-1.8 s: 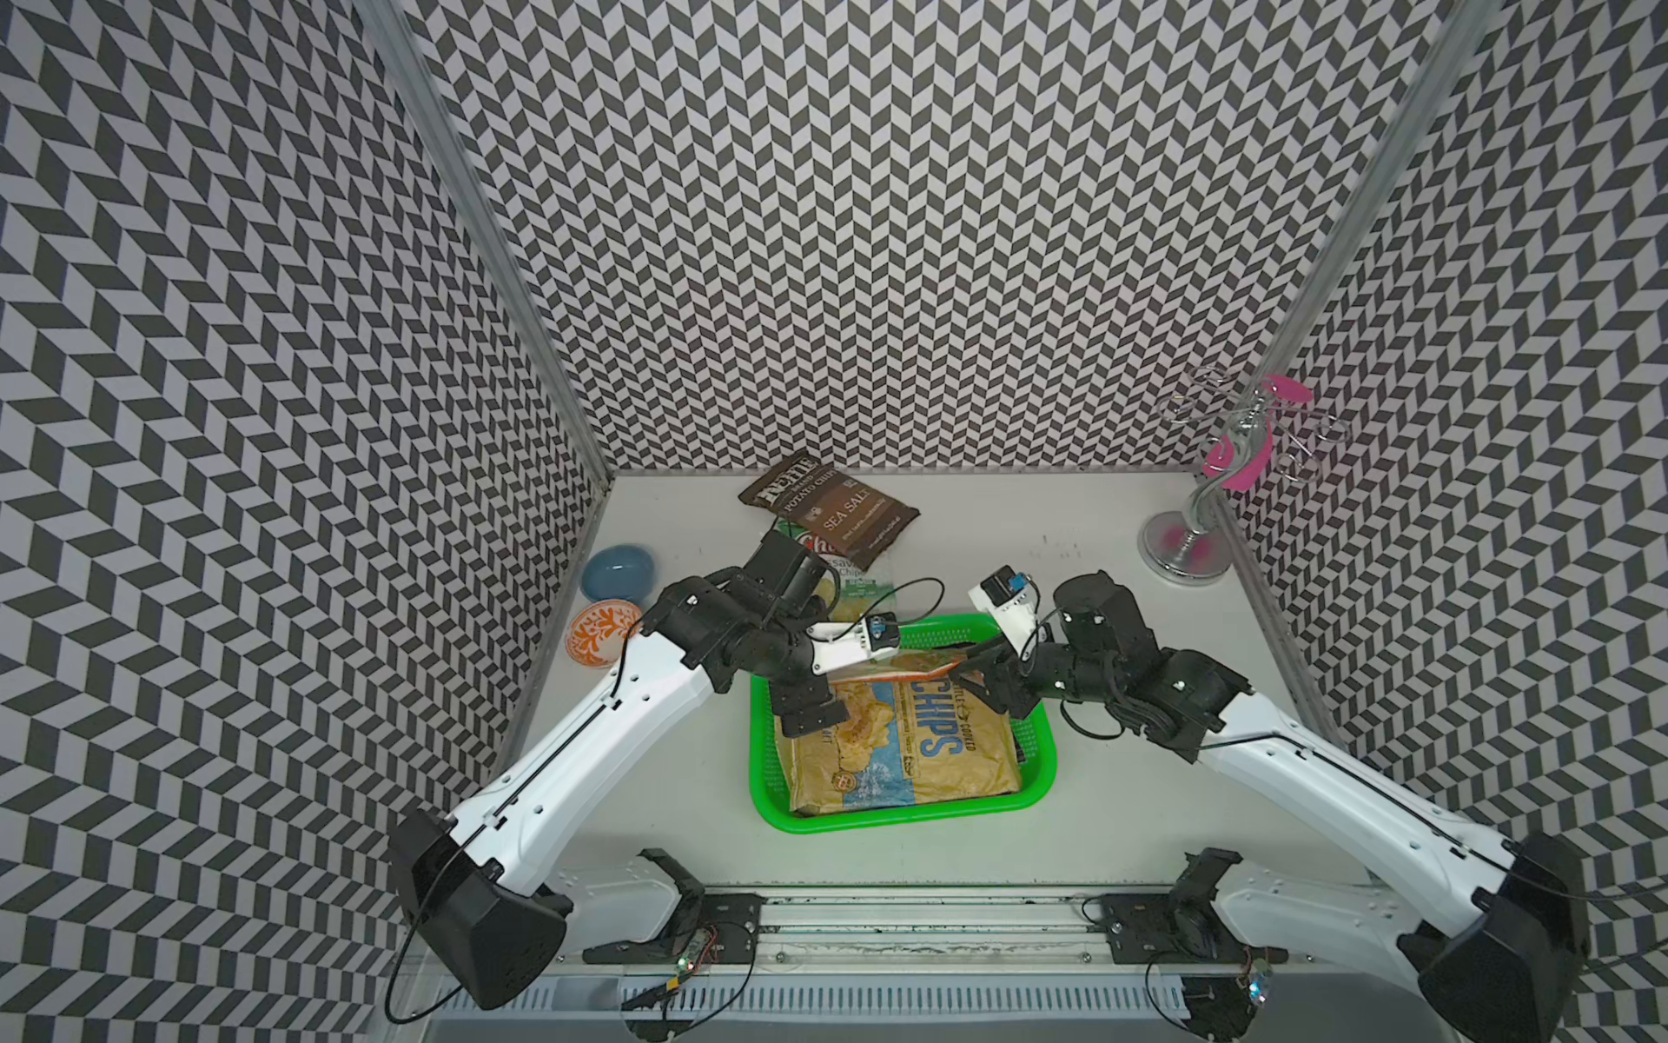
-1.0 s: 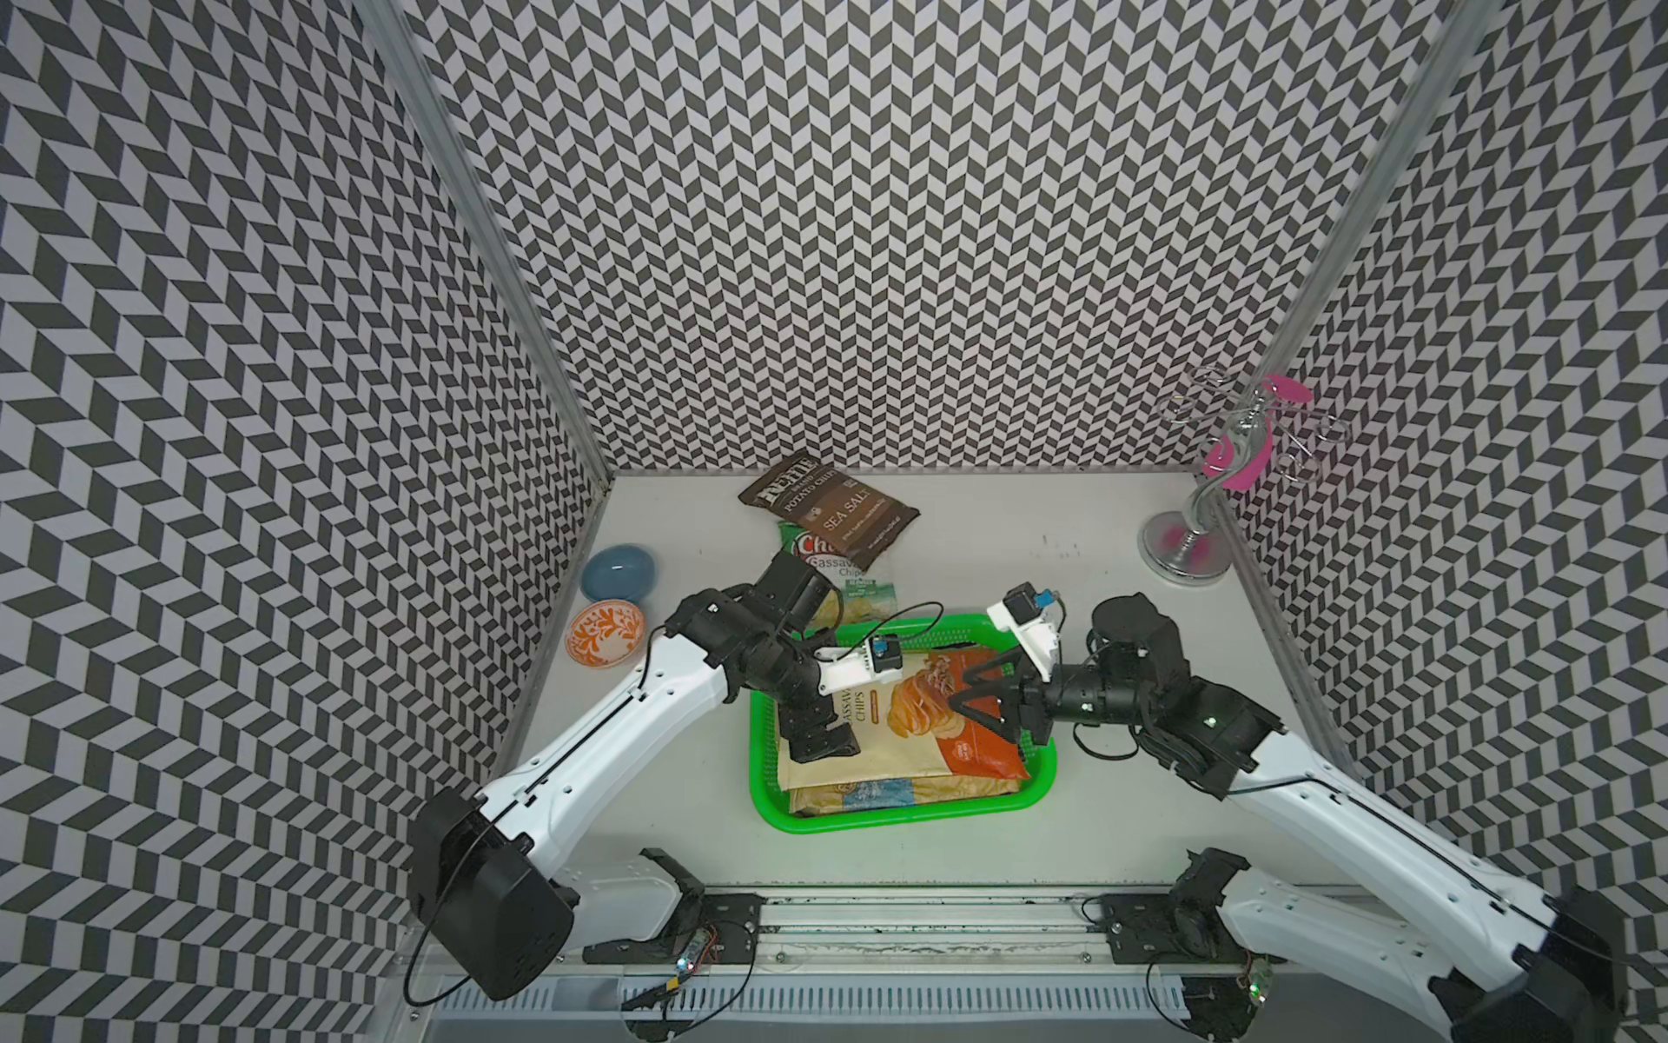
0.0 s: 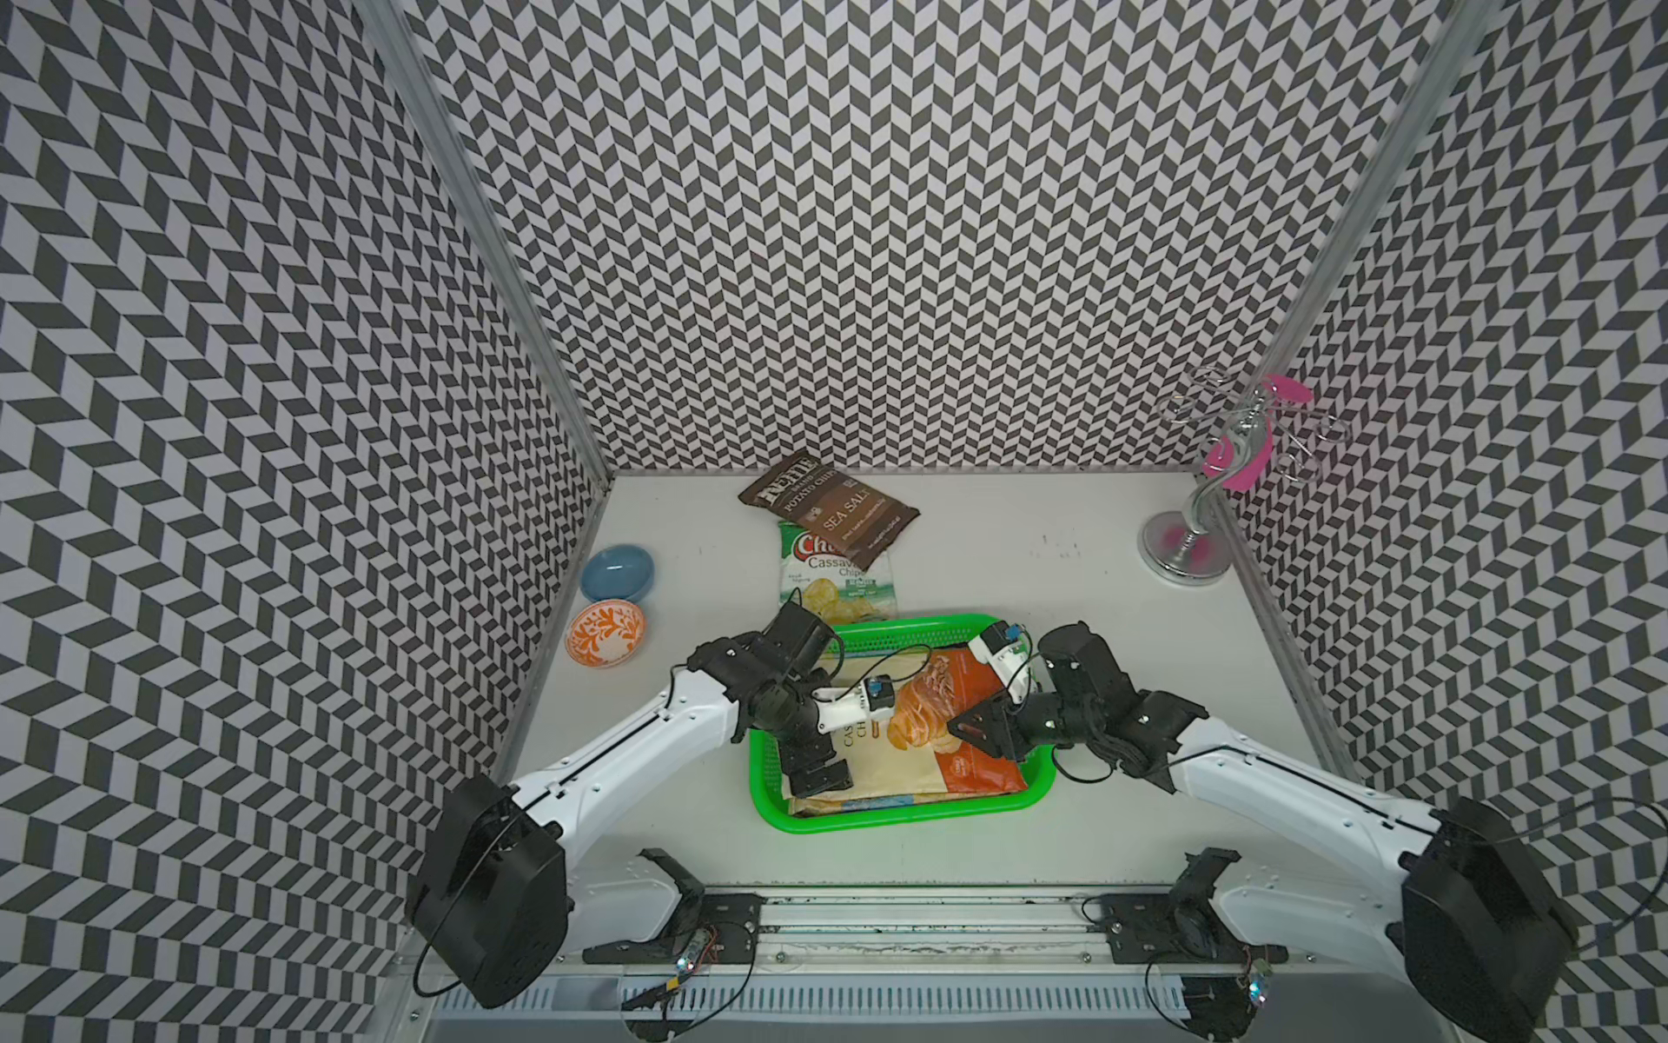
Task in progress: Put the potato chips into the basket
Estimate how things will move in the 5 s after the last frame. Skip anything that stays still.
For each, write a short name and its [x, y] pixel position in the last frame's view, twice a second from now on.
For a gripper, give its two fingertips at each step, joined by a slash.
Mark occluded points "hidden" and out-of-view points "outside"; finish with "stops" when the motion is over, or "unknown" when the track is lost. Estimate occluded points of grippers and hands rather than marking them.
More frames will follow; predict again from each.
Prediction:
brown Kettle chips bag: [829, 508] [829, 508] [829, 508] [829, 508] [829, 508] [829, 508] [830, 508] [836, 506] [860, 491] [930, 473] [946, 451]
robot's left gripper: [833, 717]/[847, 786] [810, 647]/[830, 718] [757, 577]/[808, 615] [719, 614]/[774, 641] [722, 627]/[776, 653] [721, 625]/[775, 651] [720, 624]/[774, 650] [718, 621]/[774, 648] [718, 621]/[774, 648] [719, 621]/[774, 648] [721, 578]/[774, 613]
robot's right gripper: [948, 728]/[963, 719] [940, 660]/[961, 649] [927, 548]/[949, 553] [914, 525]/[934, 537] [900, 534]/[918, 545] [889, 521]/[904, 532] [886, 521]/[895, 531] [897, 527]/[898, 528] [914, 478]/[915, 479] [939, 412]/[940, 412] [981, 372]/[982, 373]

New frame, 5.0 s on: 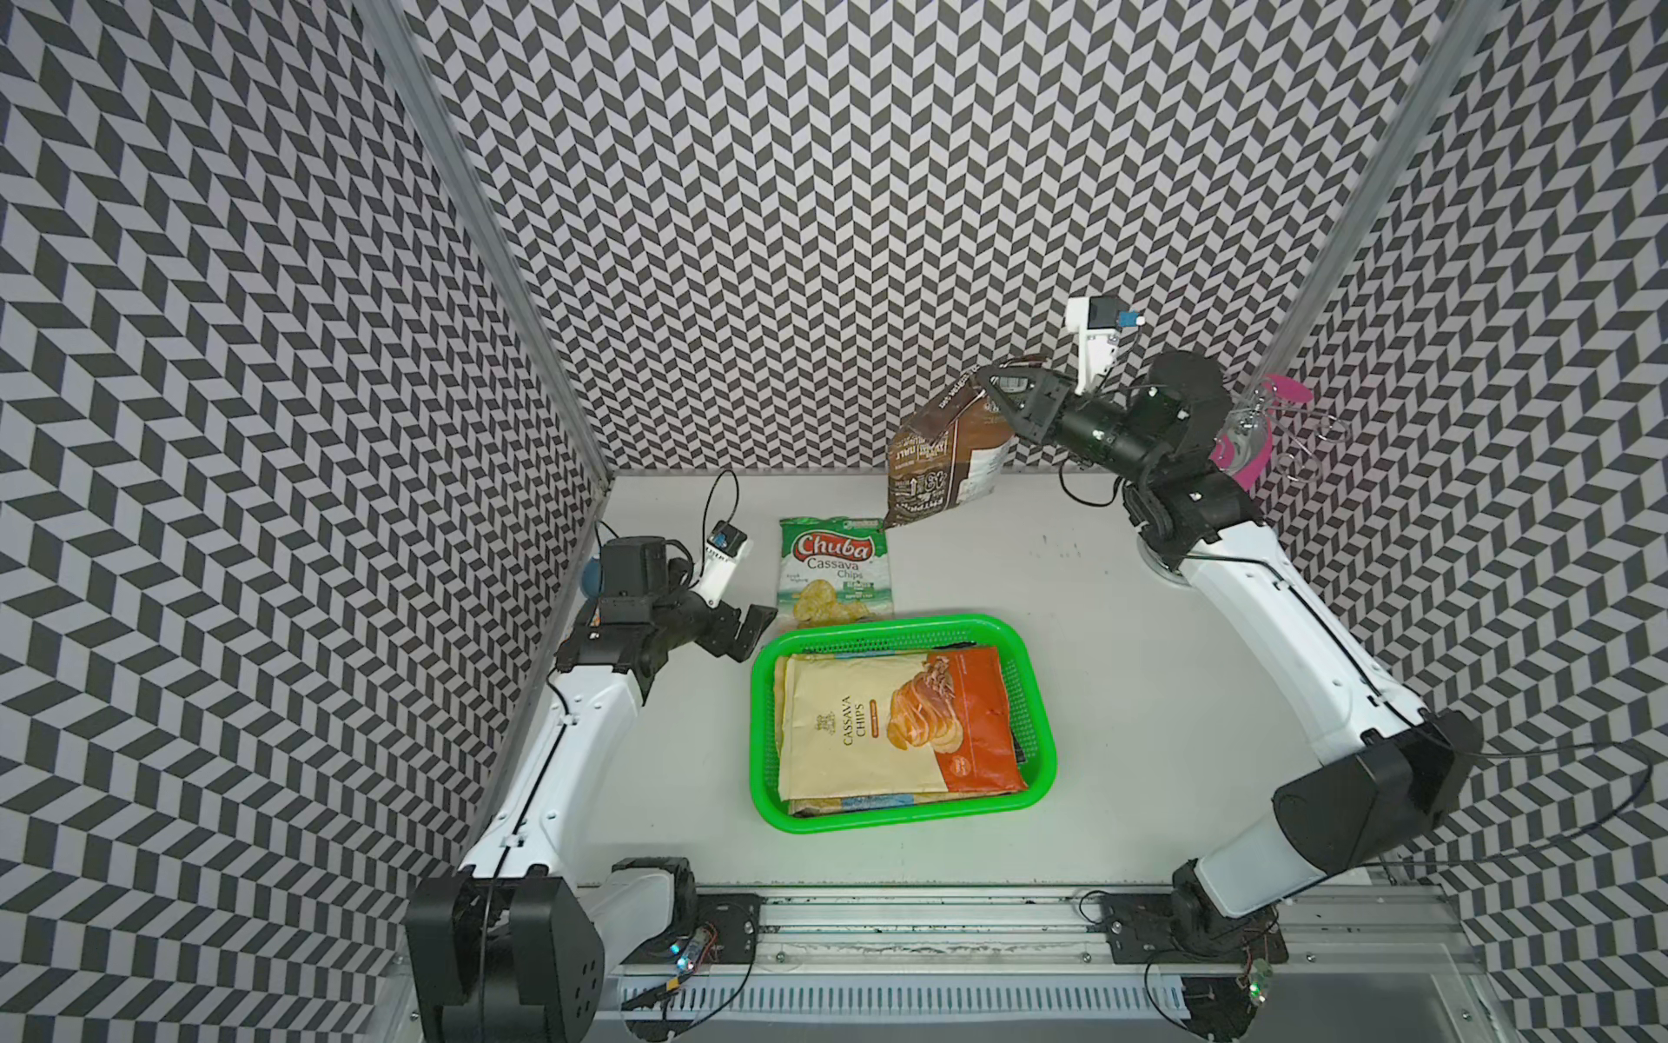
brown Kettle chips bag: [946, 451] [933, 501] [894, 535] [896, 526] [899, 514] [897, 514] [899, 506] [898, 506] [890, 510] [882, 522] [877, 573]
robot's left gripper: [721, 578]/[774, 613] [779, 553]/[813, 613] [823, 569]/[846, 636] [834, 575]/[851, 648] [835, 572]/[853, 640] [843, 573]/[858, 641] [850, 578]/[863, 632] [861, 581]/[873, 627] [861, 603]/[861, 605] [809, 584]/[810, 586] [788, 603]/[788, 606]
robot's right gripper: [981, 372]/[982, 373] [953, 419]/[953, 419] [932, 438]/[931, 438] [918, 435]/[917, 435] [924, 425]/[923, 426] [922, 427]/[921, 427] [932, 415]/[931, 415] [928, 416]/[927, 416] [931, 423]/[930, 424] [965, 470]/[964, 470] [960, 548]/[960, 549]

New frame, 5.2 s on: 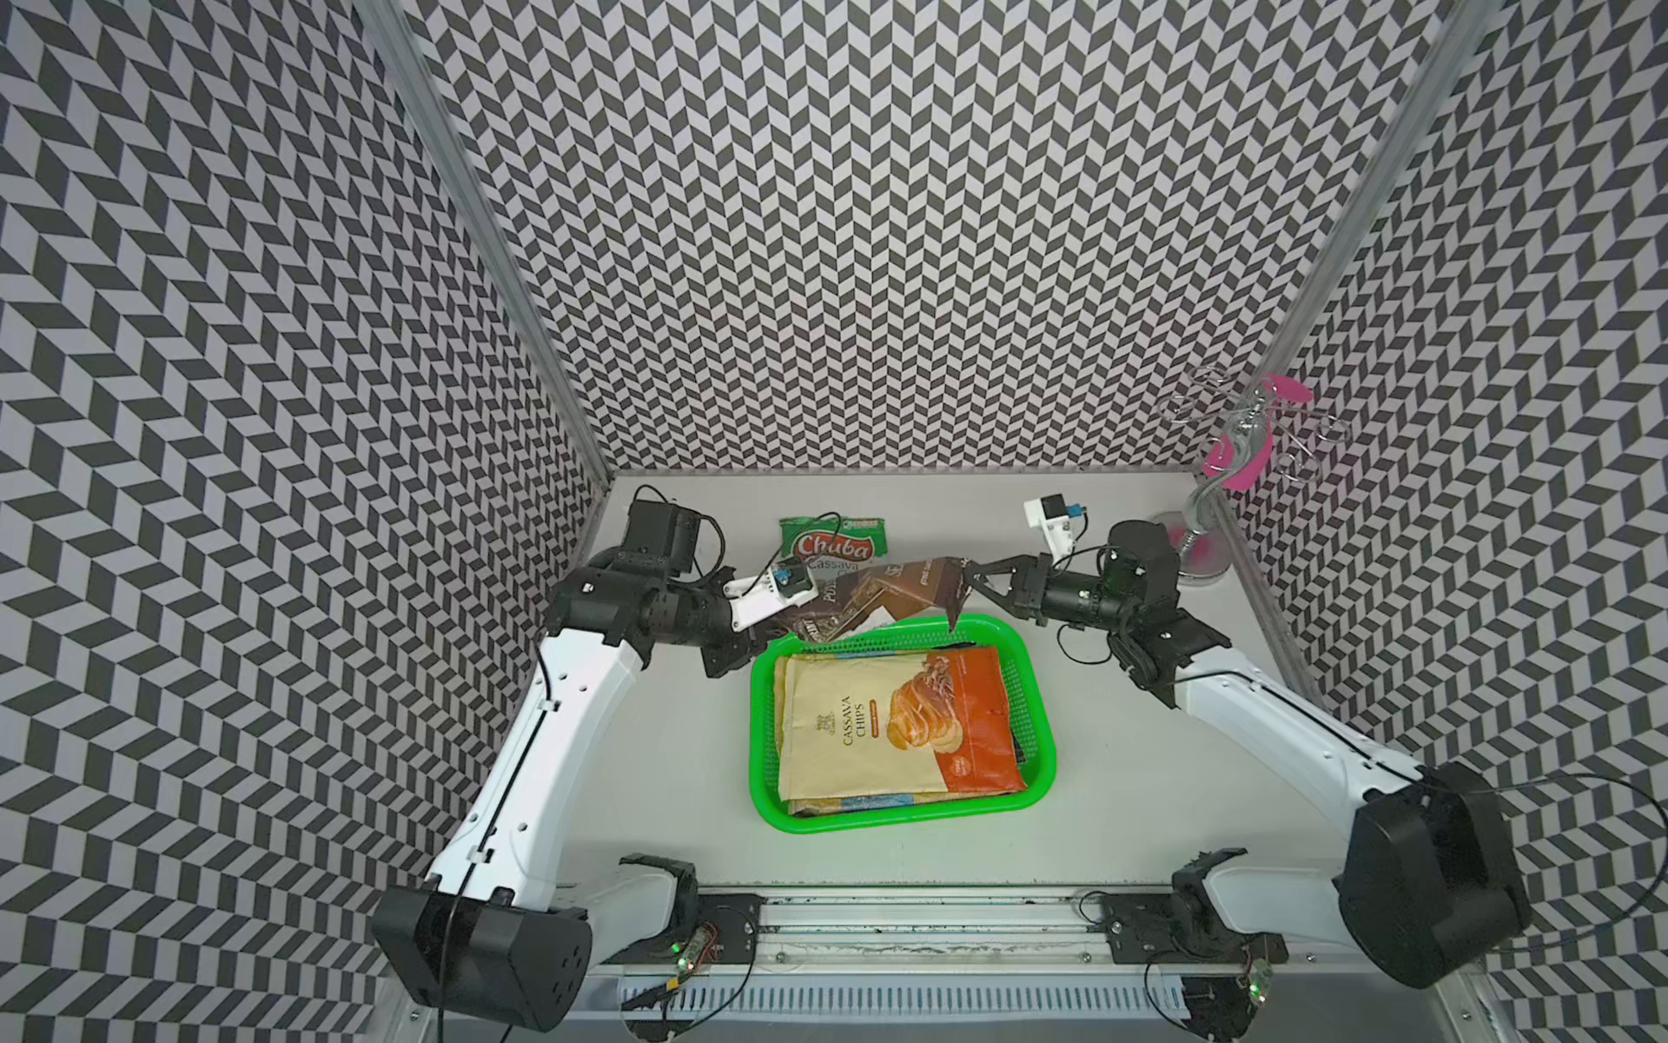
brown Kettle chips bag: [876, 597] [882, 642] [884, 677] [885, 709] stops
robot's left gripper: [782, 628]/[783, 631] [785, 669]/[786, 672] [797, 704]/[799, 721] [798, 641]/[806, 723] [807, 648]/[832, 709] [794, 634]/[829, 689] [758, 552]/[809, 597] [752, 507]/[801, 520] [771, 515]/[814, 523] [778, 540]/[816, 544] [798, 542]/[813, 543]
robot's right gripper: [964, 574]/[964, 575] [973, 620]/[974, 621] [987, 606]/[1004, 612] [991, 591]/[1008, 594] [936, 659]/[949, 654] [949, 724]/[966, 723] [957, 680]/[975, 672] [995, 619]/[1022, 606] [1009, 623]/[1036, 612] stops

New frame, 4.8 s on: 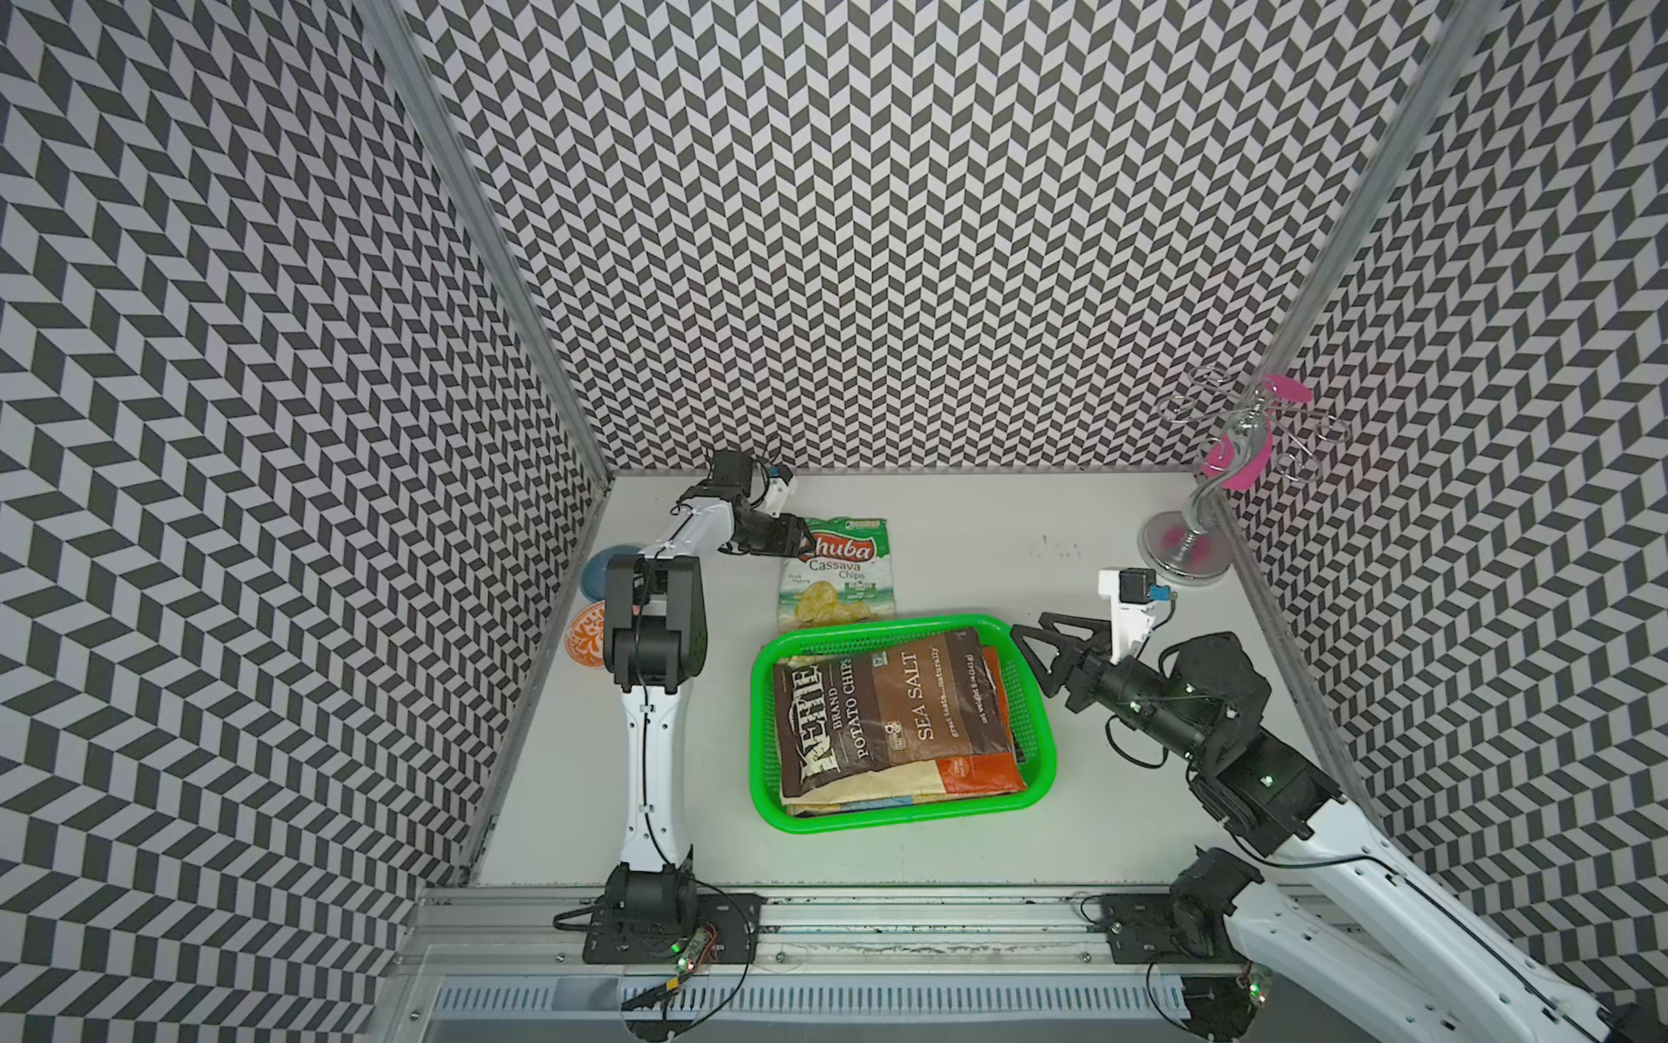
green Chuba chips bag: [834, 574] [836, 567] [832, 536] [833, 508] [833, 489] [843, 496] [862, 505] [958, 562] [930, 531] [922, 595] [959, 681]
robot's left gripper: [793, 543]/[817, 545] [799, 544]/[806, 544] [778, 477]/[786, 476] [770, 459]/[778, 458] [760, 430]/[769, 429] [775, 436]/[782, 435] [781, 439]/[787, 438] [750, 452]/[791, 466] [769, 462]/[807, 491] [807, 513]/[820, 559] [838, 563]/[836, 625]
robot's right gripper: [1012, 629]/[1040, 618] [1015, 629]/[1042, 617] [1013, 618]/[1038, 609] [1020, 608]/[1045, 599] [976, 605]/[997, 594] [922, 582]/[933, 573] [916, 563]/[917, 562] [967, 483]/[969, 481] [983, 482]/[984, 479] [928, 546]/[928, 544] [960, 612]/[958, 609]

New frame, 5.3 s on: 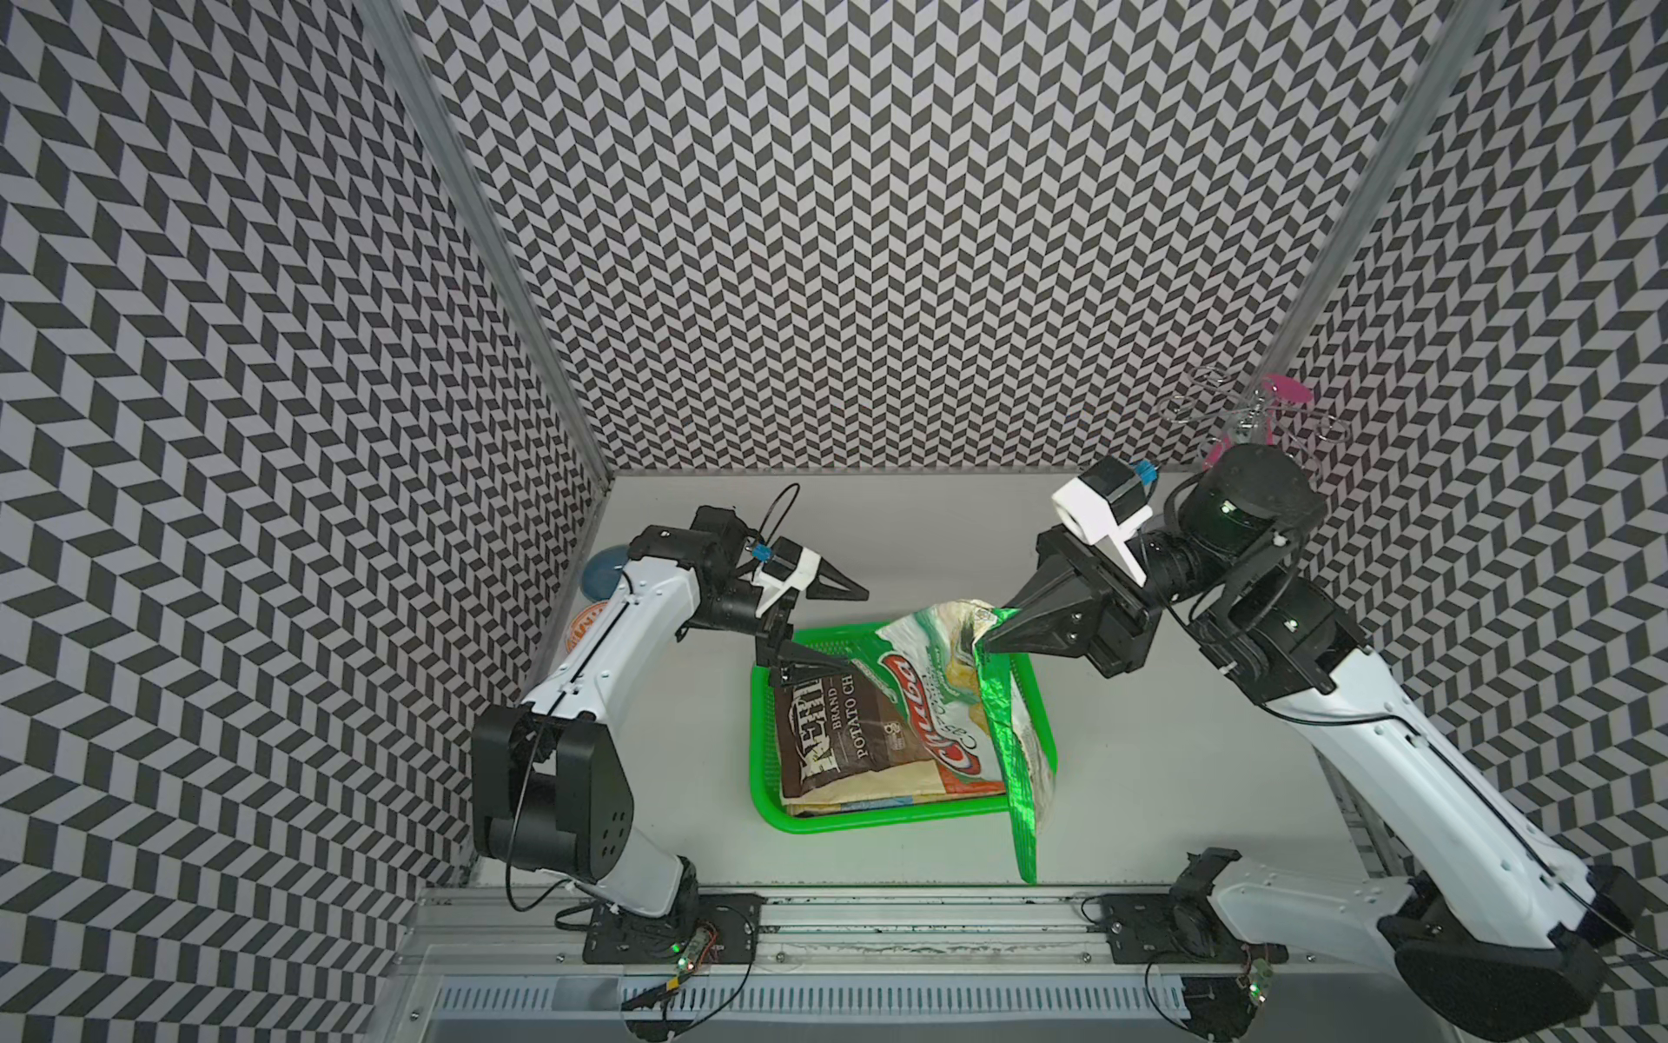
green Chuba chips bag: [970, 704] [970, 709] [970, 714] [948, 707] [925, 670] [910, 644] [909, 653] [912, 703] [910, 728] [912, 747] [910, 751]
robot's left gripper: [868, 595]/[852, 667] [886, 608]/[865, 683] [899, 617]/[872, 695] [893, 638]/[882, 671] [872, 648]/[871, 649] [836, 644]/[836, 646] [829, 648]/[829, 650] [823, 706]/[823, 707] [821, 738]/[821, 740] [827, 753]/[827, 754] [816, 771]/[816, 772]
robot's right gripper: [986, 639]/[983, 635] [997, 656]/[994, 652] [992, 656]/[989, 652] [985, 657]/[982, 653] [959, 620]/[958, 617] [994, 614]/[995, 611] [1024, 625]/[1025, 623] [1023, 658]/[1024, 655] [1015, 678]/[1016, 676] [1027, 697]/[1029, 695] [1027, 696]/[1035, 687]

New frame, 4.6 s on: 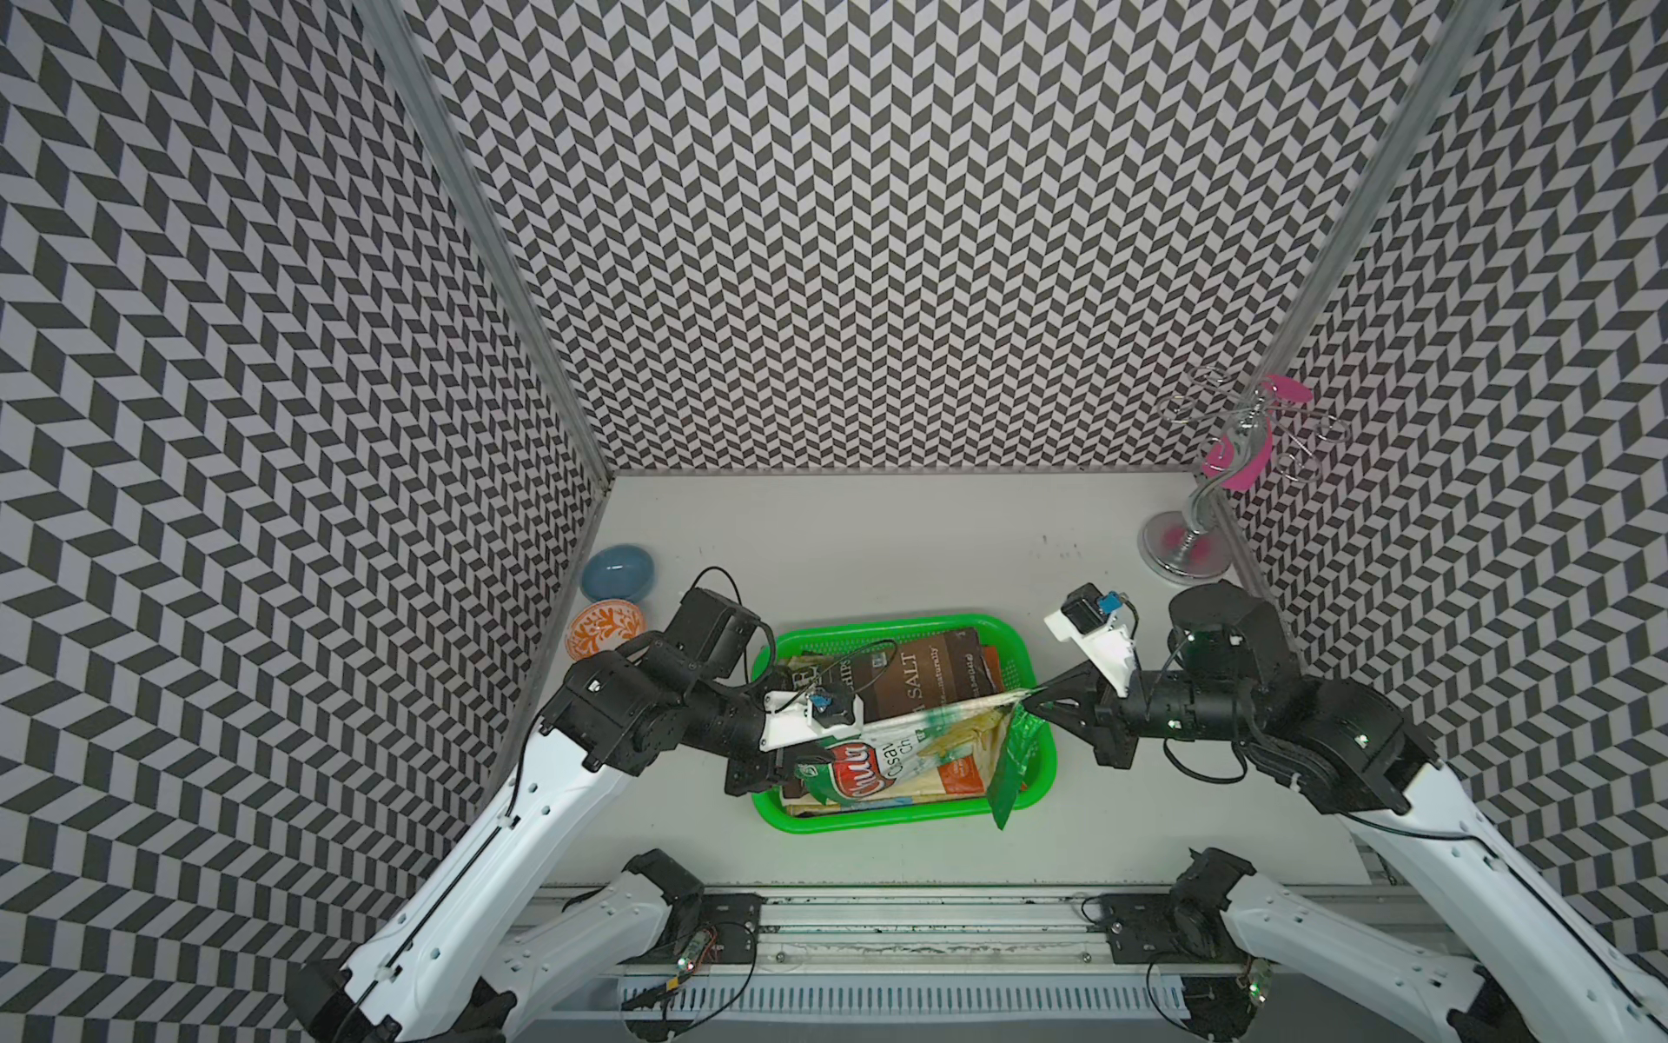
robot's left gripper: [827, 756]/[827, 757] [818, 767]/[818, 769] [819, 670]/[828, 733] [814, 602]/[837, 674] [806, 647]/[834, 707] [800, 638]/[835, 696] [788, 588]/[831, 642] [694, 559]/[756, 586] [678, 585]/[739, 599] [701, 567]/[760, 583] [700, 561]/[762, 574]
robot's right gripper: [1027, 700]/[1029, 697] [1024, 694]/[1031, 686] [1014, 673]/[1032, 658] [973, 659]/[993, 645] [965, 685]/[986, 682] [979, 678]/[1000, 677] [990, 640]/[1011, 631] [1035, 604]/[1090, 591] [1047, 636]/[1106, 622] stops

